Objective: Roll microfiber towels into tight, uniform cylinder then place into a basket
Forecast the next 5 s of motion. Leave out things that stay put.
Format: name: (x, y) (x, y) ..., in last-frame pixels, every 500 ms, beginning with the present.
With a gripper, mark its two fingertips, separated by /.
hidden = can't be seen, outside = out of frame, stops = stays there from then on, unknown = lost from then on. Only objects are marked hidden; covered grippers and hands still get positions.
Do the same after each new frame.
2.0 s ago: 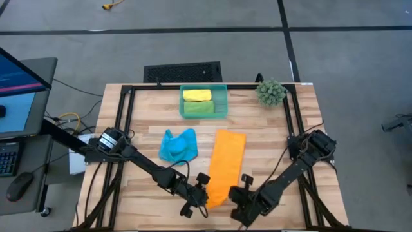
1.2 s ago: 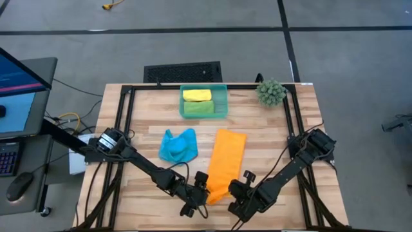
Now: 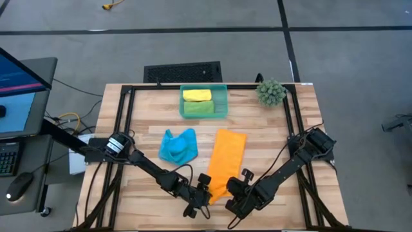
orange microfiber towel: (226, 165) (226, 167) (221, 177) (221, 173) (222, 170) (223, 167) (223, 165) (224, 163) stops
robot's left gripper: (212, 195)/(210, 201) (208, 200)/(208, 200) (203, 204)/(202, 205) (205, 180)/(205, 181) (209, 156)/(209, 157) (208, 150)/(208, 150) (202, 158)/(202, 158) (201, 160)/(201, 161) (201, 162)/(201, 162) (201, 162)/(201, 164) (201, 162)/(201, 167)
robot's right gripper: (229, 187)/(230, 187) (234, 197)/(234, 197) (230, 214)/(230, 214) (233, 193)/(233, 192) (238, 173)/(238, 172) (241, 164)/(241, 163) (238, 158)/(238, 158) (236, 154)/(236, 154) (234, 149)/(234, 149) (232, 148)/(235, 142) (246, 156)/(249, 150)

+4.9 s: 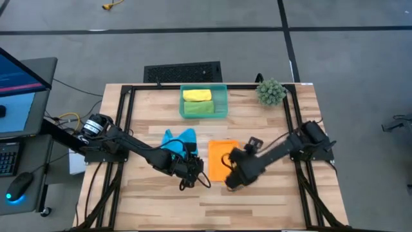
orange microfiber towel: (224, 160) (224, 160) (224, 160) (224, 160) (224, 160) (224, 160) (216, 173) (210, 182) (208, 180) (211, 172) (212, 169)
robot's left gripper: (201, 161)/(200, 166) (207, 173)/(206, 179) (210, 182)/(208, 187) (214, 180)/(211, 189) (215, 173)/(213, 182) (210, 174)/(210, 180) (205, 190)/(205, 190) (199, 202)/(199, 203) (195, 198)/(195, 198) (192, 184)/(192, 185) (192, 180)/(192, 182)
robot's right gripper: (243, 151)/(246, 145) (246, 179)/(248, 173) (239, 186)/(242, 178) (237, 184)/(238, 176) (236, 181)/(237, 174) (234, 179)/(235, 176) (232, 189)/(232, 189) (224, 200)/(224, 199) (220, 194)/(220, 193) (217, 191)/(217, 190) (217, 188)/(217, 188)

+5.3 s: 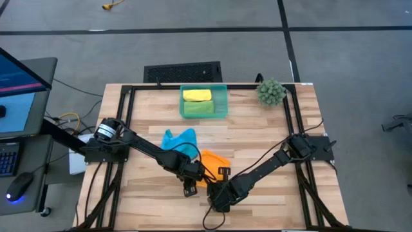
robot's left gripper: (191, 179)/(192, 184) (188, 180)/(189, 188) (191, 193)/(189, 201) (195, 187)/(193, 195) (197, 179)/(196, 187) (199, 174)/(199, 181) (198, 174)/(198, 181) (198, 176)/(197, 183) (198, 176)/(197, 184) (198, 176)/(198, 184) (200, 177)/(202, 184)
robot's right gripper: (217, 188)/(217, 188) (217, 188)/(217, 188) (218, 189)/(218, 189) (218, 189)/(218, 189) (218, 189)/(218, 189) (218, 190)/(218, 190) (218, 190)/(218, 189) (222, 187)/(222, 186) (229, 184)/(229, 178) (232, 191)/(233, 185) (225, 193)/(225, 185)

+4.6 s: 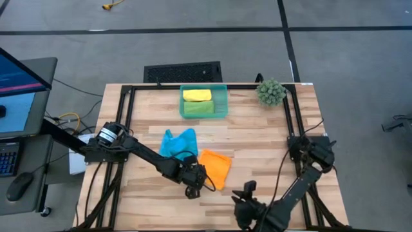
orange microfiber towel: (213, 169) (213, 169) (213, 169) (213, 168) (211, 168) (210, 168) (209, 174) (206, 182) (204, 191) (202, 186) (202, 183)
robot's left gripper: (199, 176)/(200, 184) (200, 177)/(202, 184) (200, 177)/(202, 184) (200, 177)/(201, 184) (199, 179)/(199, 187) (199, 181)/(196, 189) (197, 172)/(196, 179) (196, 177)/(195, 182) (188, 204)/(188, 205) (187, 199)/(187, 199) (188, 195)/(188, 195)
robot's right gripper: (231, 195)/(232, 189) (221, 193)/(222, 185) (219, 191)/(220, 182) (220, 187)/(221, 179) (220, 182)/(220, 181) (220, 183)/(220, 182) (220, 184)/(220, 183) (220, 188)/(220, 188) (217, 206)/(217, 206) (216, 199)/(216, 198) (216, 195)/(216, 194)

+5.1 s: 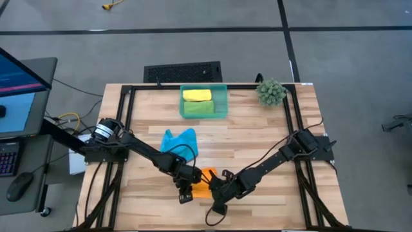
robot's left gripper: (189, 194)/(189, 195) (189, 191)/(189, 196) (187, 183)/(187, 189) (186, 189)/(185, 195) (192, 192)/(190, 197) (193, 184)/(192, 189) stops
robot's right gripper: (215, 194)/(216, 193) (215, 193)/(215, 193) (215, 193)/(215, 193) (215, 193)/(215, 193) (215, 193)/(215, 193) (215, 194)/(215, 193) (215, 195)/(216, 193) (221, 191)/(222, 189) (226, 200)/(226, 197) (218, 199)/(217, 196) (216, 194)/(213, 186)

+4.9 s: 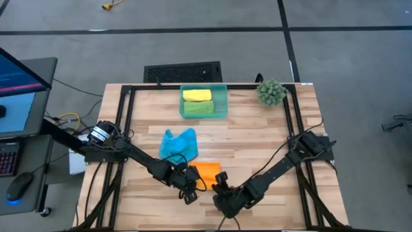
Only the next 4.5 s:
orange microfiber towel: (205, 176) (204, 175) (203, 175) (204, 175) (204, 174) (205, 173) (205, 172) (205, 172) (204, 184) (203, 196)
robot's left gripper: (191, 185)/(193, 190) (191, 185)/(193, 190) (192, 185)/(193, 190) (192, 184)/(192, 190) (191, 191)/(190, 196) (193, 180)/(192, 185) (191, 173)/(191, 178) (193, 173)/(192, 177) (190, 177)/(190, 177) (187, 201)/(187, 202)
robot's right gripper: (215, 197)/(213, 189) (216, 190)/(214, 180) (215, 187)/(215, 179) (215, 183)/(215, 182) (215, 184)/(215, 183) (215, 185)/(215, 184) (215, 186)/(215, 185) (215, 186)/(215, 185) (216, 190)/(216, 189) (217, 212)/(217, 211)

